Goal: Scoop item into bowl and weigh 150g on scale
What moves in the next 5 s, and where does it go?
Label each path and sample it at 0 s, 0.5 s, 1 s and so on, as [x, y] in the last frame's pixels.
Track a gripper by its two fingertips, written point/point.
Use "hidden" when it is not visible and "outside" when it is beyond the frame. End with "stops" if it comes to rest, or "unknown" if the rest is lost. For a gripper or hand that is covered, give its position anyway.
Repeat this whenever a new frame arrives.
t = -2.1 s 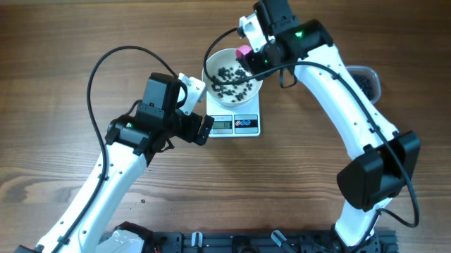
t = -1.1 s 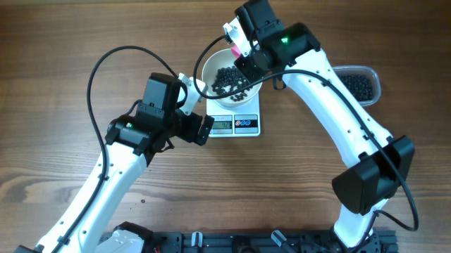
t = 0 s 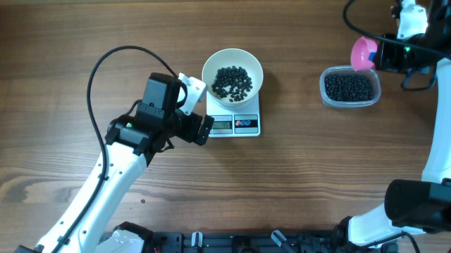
pink scoop with blue handle: [369, 55] [382, 72] [368, 77] [355, 82] [346, 85] [345, 86] [347, 85] [348, 86] [346, 85] [348, 85] [361, 82]
robot's right gripper: [376, 61]/[378, 61] [385, 74]/[387, 74] [373, 79]/[374, 79] [352, 81]/[353, 81] [341, 85]/[343, 85] [350, 85]/[351, 86] [356, 84]/[357, 84] [360, 87]/[360, 87] [356, 86]/[356, 86] [361, 86]/[361, 87] [382, 89]/[382, 89]

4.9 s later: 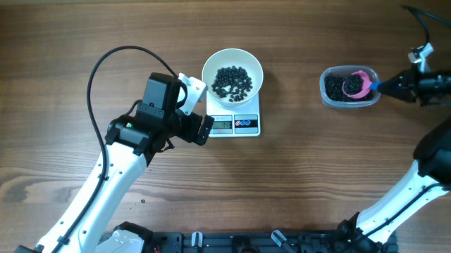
pink scoop with blue handle: [362, 85] [357, 71] [314, 63] [271, 63] [247, 67] [240, 63] hidden [255, 42] [302, 42] [358, 62] [378, 79]
robot's right gripper: [379, 88]/[380, 89] [373, 77]/[374, 77] [328, 65]/[329, 66] [282, 65]/[282, 65] [253, 72]/[254, 72] [247, 68]/[248, 67] [245, 61]/[246, 60] [250, 60]/[251, 59] [307, 40]/[309, 40] [376, 68]/[378, 68] [381, 83]/[382, 83]

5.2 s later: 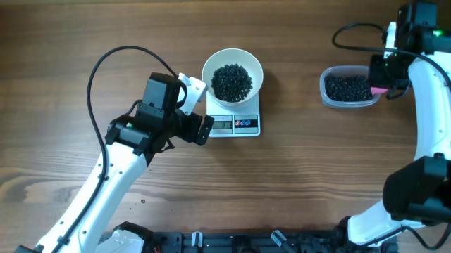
pink scoop with blue handle: [381, 82] [368, 86] [358, 88] [349, 90] [347, 90] [356, 89] [353, 81] [351, 73] [294, 61] [254, 59] [242, 61]
robot's right gripper: [381, 82]/[383, 82] [369, 87]/[370, 87] [356, 92]/[358, 92] [341, 98]/[343, 98] [346, 96]/[347, 97] [366, 94]/[366, 95] [371, 94]/[372, 94] [361, 83]/[362, 83] [305, 68]/[305, 68] [261, 69]/[261, 69] [256, 67]/[257, 66]

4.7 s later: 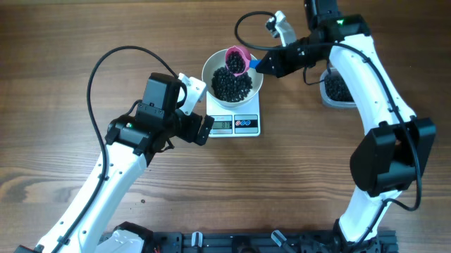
pink scoop with blue handle: [243, 62] [242, 60] [243, 59] [242, 60] [242, 44] [288, 16] [364, 42] [363, 77] [351, 83] [340, 86] [340, 88]
robot's right gripper: [258, 69]/[258, 68] [257, 66]/[258, 66] [261, 65]/[261, 64] [257, 64]/[258, 63] [258, 51]/[258, 50] [301, 30]/[302, 29] [372, 57]/[373, 57] [369, 89]/[370, 89] [352, 91]/[353, 91] [337, 97]/[338, 97] [342, 100]/[343, 100]

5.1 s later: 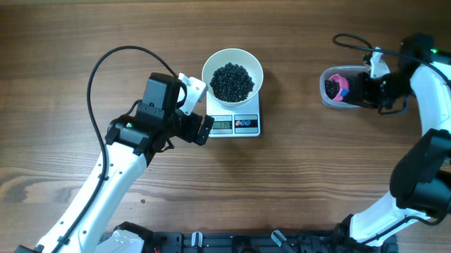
pink scoop with blue handle: [340, 89] [361, 85] [359, 74] [324, 63] [282, 53] [254, 49] [247, 55] [242, 60] stops
robot's right gripper: [345, 100]/[346, 100] [369, 97]/[370, 98] [366, 88]/[366, 89] [344, 76]/[344, 77] [293, 64]/[293, 65] [262, 62]/[263, 62] [251, 72]/[252, 71] [254, 71]/[255, 70] stops

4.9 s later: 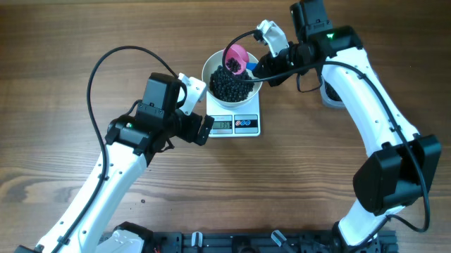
pink scoop with blue handle: [242, 63] [242, 63] [242, 66] [243, 66] [244, 64] [244, 63] [244, 59] [246, 56] [247, 55] [293, 52] [338, 49]
robot's right gripper: [254, 73]/[255, 72] [256, 74]/[257, 73] [255, 77]/[256, 77] [256, 74]/[257, 74] [257, 74]/[258, 73] [257, 72]/[257, 71] [258, 68]/[258, 67] [259, 67]/[260, 66] [261, 64]/[262, 63] [275, 49]/[276, 48] [340, 58]/[342, 58]

